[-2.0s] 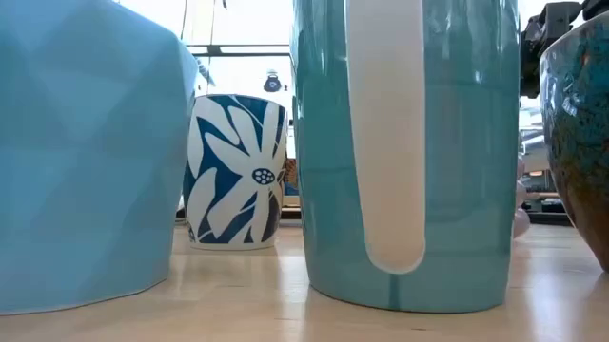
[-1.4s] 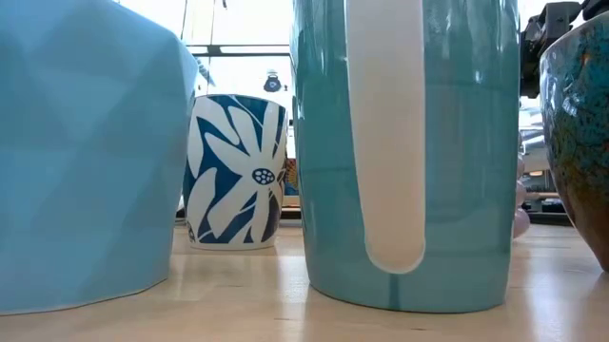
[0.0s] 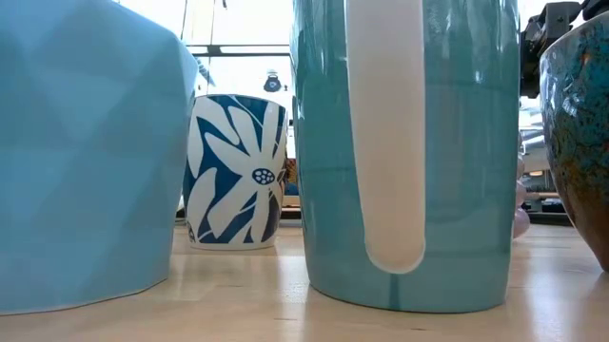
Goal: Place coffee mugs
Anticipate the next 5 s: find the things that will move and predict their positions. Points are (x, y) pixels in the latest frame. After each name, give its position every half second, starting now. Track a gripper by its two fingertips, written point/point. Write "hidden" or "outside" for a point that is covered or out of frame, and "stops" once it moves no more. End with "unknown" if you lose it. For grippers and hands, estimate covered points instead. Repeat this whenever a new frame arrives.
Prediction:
left gripper: outside outside outside outside outside outside (90, 95)/(62, 90) (109, 109)/(76, 105) (119, 123)/(86, 119) (90, 114)/(71, 109) (108, 104)/(95, 99)

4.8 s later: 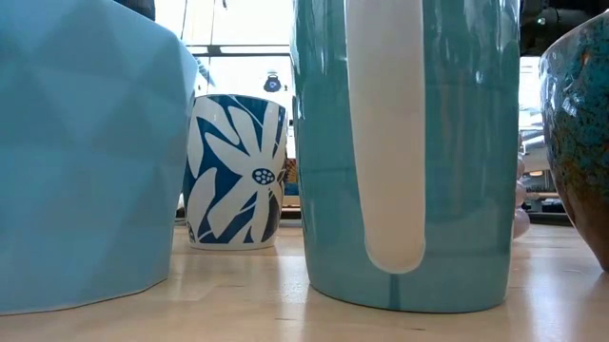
left gripper: (100, 109)/(86, 105) (119, 95)/(109, 91) (167, 101)/(172, 97) (184, 122)/(190, 118) (198, 141)/(204, 137) (202, 147)/(208, 144) (211, 148)/(217, 144) (216, 151)/(222, 147) (217, 154)/(223, 150) stops

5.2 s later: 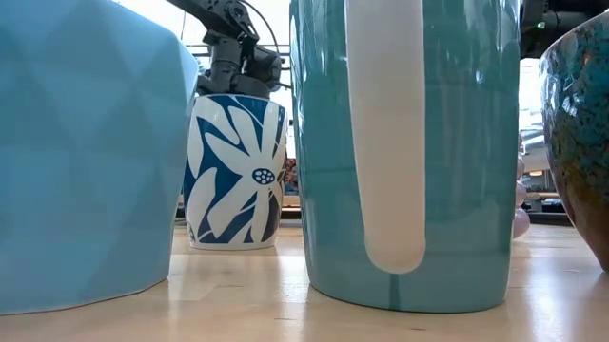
left gripper: (215, 152)/(226, 148) (215, 137)/(228, 133) (231, 131)/(242, 127) (236, 147)/(246, 143) (238, 155)/(247, 152) (235, 158)/(244, 154) (232, 159)/(241, 156) (229, 161)/(237, 157) (227, 161)/(235, 158) (225, 161)/(234, 158) (227, 146)/(237, 143)

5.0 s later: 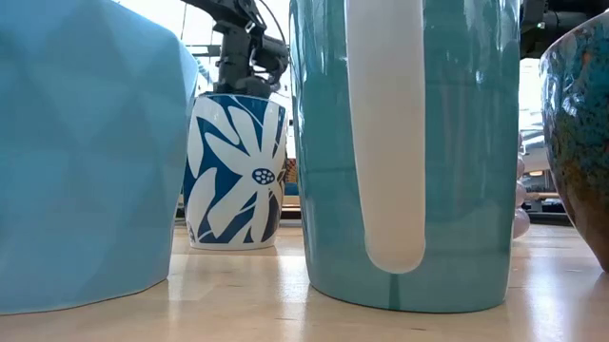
blue and white floral mug: (236, 171) (236, 171) (236, 171) (236, 171) (236, 171) (224, 172) (233, 141) (254, 132) (270, 145) (270, 158) (261, 166)
left gripper: (227, 146)/(237, 143) (257, 85)/(261, 81) (257, 33)/(264, 32) (238, 51)/(220, 36) (210, 93)/(185, 79) (190, 123)/(187, 113) (200, 112)/(206, 105) (230, 110)/(235, 104) (255, 129)/(259, 123) (259, 145)/(262, 139) (250, 153)/(254, 147)

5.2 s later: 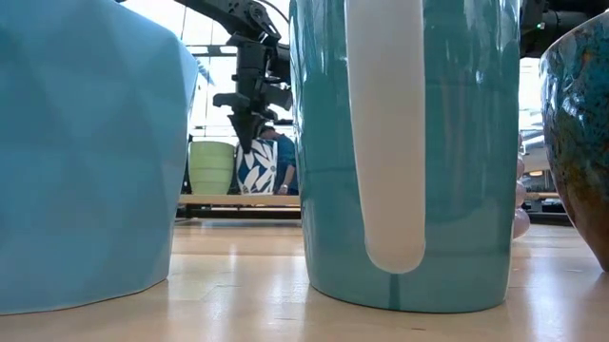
left gripper: (245, 154)/(249, 148) (245, 154)/(249, 148) (245, 154)/(250, 148) (243, 150)/(251, 144) (254, 137)/(265, 131) (274, 120)/(287, 114) (294, 102)/(310, 97) (300, 114)/(314, 108) (302, 132)/(314, 127) (298, 136)/(307, 131) (290, 133)/(297, 129)

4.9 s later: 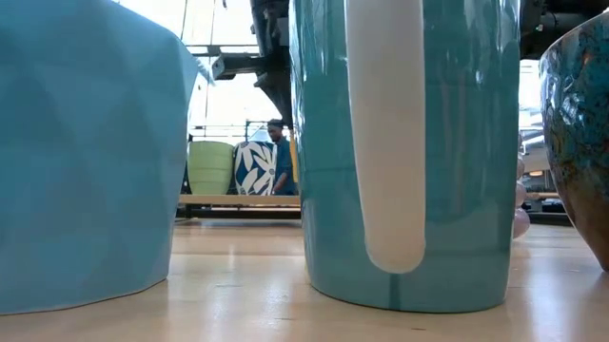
yellow mug: (315, 153) (304, 157) (312, 163) (304, 167) (302, 170) stops
left gripper: (291, 131)/(298, 127) (286, 142)/(293, 138) (295, 144)/(301, 140) (290, 152)/(296, 148) (289, 158)/(295, 154) (286, 157)/(296, 152) (298, 139)/(308, 135) (313, 147)/(323, 143) (322, 155)/(331, 151) (317, 128)/(329, 123) (309, 62)/(324, 57)

